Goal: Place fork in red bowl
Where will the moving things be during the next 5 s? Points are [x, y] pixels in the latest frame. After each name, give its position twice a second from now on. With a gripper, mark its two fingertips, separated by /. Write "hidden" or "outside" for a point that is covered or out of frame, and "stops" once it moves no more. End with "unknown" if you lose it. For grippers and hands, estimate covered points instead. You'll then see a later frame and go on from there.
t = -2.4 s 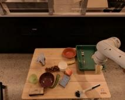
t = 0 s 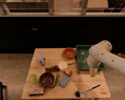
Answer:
robot's right gripper: [92, 75]/[87, 61] [91, 76]/[85, 61] [89, 76]/[83, 62] [89, 73]/[88, 59] [87, 69]/[88, 57] [85, 65]/[86, 54] [85, 63]/[88, 53] [84, 63]/[88, 53] [83, 62]/[87, 53] [82, 62]/[88, 54] [81, 62]/[86, 55]

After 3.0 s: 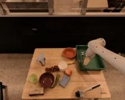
metal fork: [83, 57] [83, 56] [83, 56] [82, 55] [82, 55] [82, 54] [82, 54] [82, 53] [81, 53] [81, 52] [80, 52]
robot's right gripper: [85, 63]/[88, 53] [84, 63]/[88, 53] [83, 62]/[87, 53] [82, 62]/[88, 54] [81, 62]/[86, 55] [84, 60]/[86, 57] [84, 59]/[84, 58] [85, 58]/[85, 57] [85, 57]/[86, 56] [85, 54]/[85, 53] [83, 51]/[83, 51]

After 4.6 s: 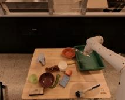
metal fork: [81, 52] [80, 52] [78, 52] [77, 51] [75, 51] [74, 51] [72, 51] [71, 51] [69, 50] [68, 50] [67, 50]
robot's right gripper: [85, 53]/[85, 52] [82, 51]/[83, 50] [79, 50]/[79, 49] [77, 50]/[77, 49] [75, 49]/[76, 48] [74, 49]/[74, 48] [73, 49]/[73, 48] [72, 49]/[72, 48] [71, 50]/[71, 48] stops

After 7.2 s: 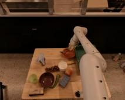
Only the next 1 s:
metal fork: [67, 50] [67, 50] [67, 53]
robot's right gripper: [70, 49]/[70, 49] [71, 52]/[68, 47] [73, 53]/[66, 45]

